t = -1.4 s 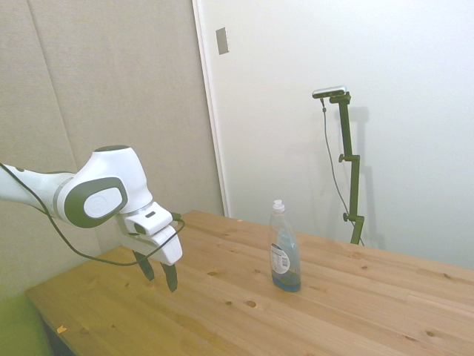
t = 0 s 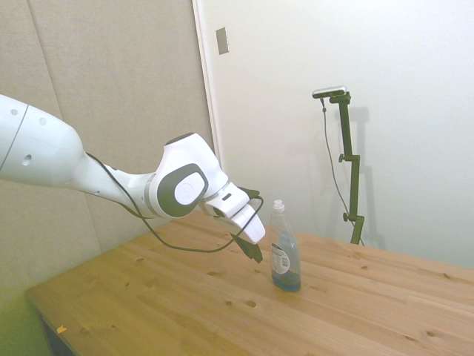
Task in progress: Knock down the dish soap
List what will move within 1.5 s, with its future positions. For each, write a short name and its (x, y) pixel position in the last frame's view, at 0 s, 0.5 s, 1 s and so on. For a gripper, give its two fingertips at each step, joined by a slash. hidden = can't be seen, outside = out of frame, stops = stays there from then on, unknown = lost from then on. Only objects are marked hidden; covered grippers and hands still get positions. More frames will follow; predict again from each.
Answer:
clear bottle of blue dish soap: (284, 251) (291, 248) (306, 250) (321, 254)
robot gripper: (251, 258)/(260, 262) (276, 247)/(280, 249) (299, 238)/(300, 239) (312, 234)/(313, 236)

